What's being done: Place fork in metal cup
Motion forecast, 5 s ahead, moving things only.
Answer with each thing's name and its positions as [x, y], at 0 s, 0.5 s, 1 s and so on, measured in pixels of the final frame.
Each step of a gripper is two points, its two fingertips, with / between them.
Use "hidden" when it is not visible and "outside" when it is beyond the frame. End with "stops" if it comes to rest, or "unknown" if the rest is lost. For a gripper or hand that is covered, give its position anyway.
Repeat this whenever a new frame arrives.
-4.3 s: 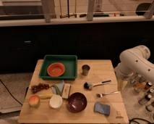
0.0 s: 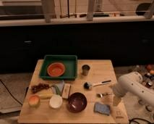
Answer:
robot's right gripper: [115, 105]/[110, 88] [113, 105]/[108, 89] [112, 106]/[108, 90] [113, 105]/[106, 89] [112, 103]/[105, 88] [110, 100]/[104, 89] [107, 95]/[106, 93] [107, 95]/[107, 94] [106, 95]/[106, 94] [106, 94]/[105, 93] [107, 93]/[107, 92]

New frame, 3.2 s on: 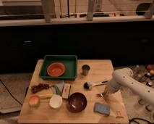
silver fork: [107, 94] [107, 94] [107, 94] [107, 93] [108, 92] [109, 91] [108, 88] [106, 86] [104, 84] [102, 81] [101, 79]
robot's right gripper: [107, 94]/[106, 93] [106, 94]/[106, 93] [106, 95]/[106, 94] [106, 94]/[105, 93] [109, 92]/[108, 91] [109, 92]/[108, 91] [107, 87]/[107, 86] [105, 85]/[104, 84] [103, 82]/[102, 81] [99, 79]/[99, 79] [96, 76]/[95, 75]

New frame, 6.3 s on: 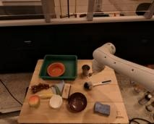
silver fork: [96, 72] [96, 72] [97, 71] [96, 70] [93, 69] [89, 69] [86, 68] [83, 66] [82, 66] stops
robot's right gripper: [95, 73]/[94, 73] [95, 73]/[94, 72] [95, 72]/[94, 71] [94, 72]/[94, 71] [91, 71]/[91, 70] [89, 70]/[88, 69] [86, 69]/[86, 68] [83, 67]/[83, 66] [81, 67]/[80, 67] [80, 69]/[79, 68] [80, 69]/[79, 68]

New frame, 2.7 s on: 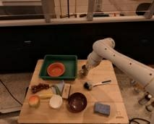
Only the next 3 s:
silver fork: [87, 69] [85, 67] [82, 66] [82, 67] [82, 67] [82, 66] [82, 65]
robot's right gripper: [88, 69]/[87, 69] [85, 68]/[85, 67] [82, 67]/[81, 66] [80, 68]/[79, 67] stops

